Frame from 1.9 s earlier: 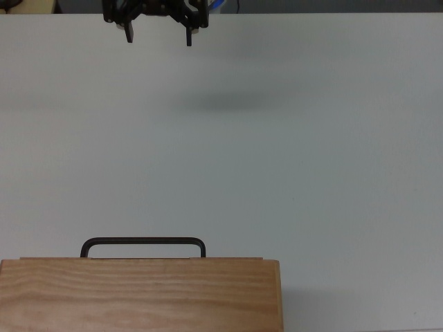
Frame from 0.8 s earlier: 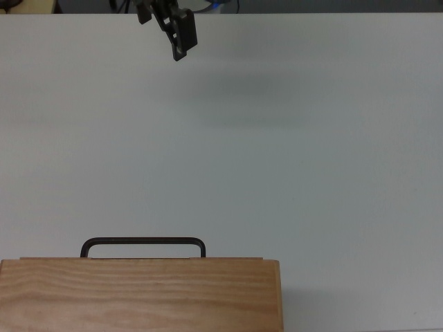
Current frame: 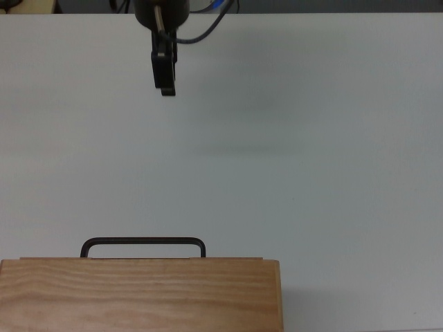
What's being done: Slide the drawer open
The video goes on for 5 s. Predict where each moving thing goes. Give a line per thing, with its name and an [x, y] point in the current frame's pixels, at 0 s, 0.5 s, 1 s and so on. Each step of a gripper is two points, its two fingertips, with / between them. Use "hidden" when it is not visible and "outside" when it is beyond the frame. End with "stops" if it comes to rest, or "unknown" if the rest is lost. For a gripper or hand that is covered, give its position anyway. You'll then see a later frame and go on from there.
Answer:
wooden drawer with black handle: [141, 331] [141, 331] [141, 331] [141, 331] [141, 331] [141, 331] [142, 320] [144, 306] [145, 288] [147, 270] [148, 250]
gripper: [171, 52]/[168, 92] [172, 131]/[163, 164] [167, 185]/[153, 210] [159, 225]/[144, 242] [149, 243]/[137, 253] [145, 249]/[142, 252] [148, 241]/[146, 244] [155, 215]/[153, 218] [157, 204]/[156, 207] [169, 194]/[168, 197] [163, 160]/[162, 165]

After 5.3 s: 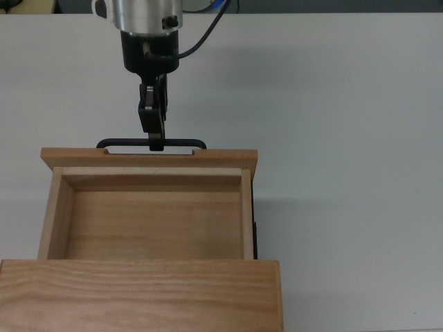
wooden drawer with black handle: [149, 237] [151, 213] [153, 188] stops
gripper: [159, 145]/[157, 150] [154, 126]/[153, 132] [157, 96]/[156, 103] [156, 76]/[153, 94] [155, 27]/[155, 66] [148, 19]/[177, 52] [140, 25]/[188, 40] [138, 29]/[189, 32] [138, 35]/[188, 37] [128, 39]/[179, 44] [130, 45]/[181, 51]

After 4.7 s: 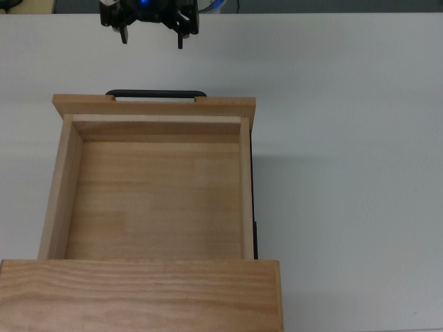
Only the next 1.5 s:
gripper: [128, 40]/[179, 45] [130, 45]/[181, 51] [144, 47]/[195, 51] [144, 47]/[194, 51]

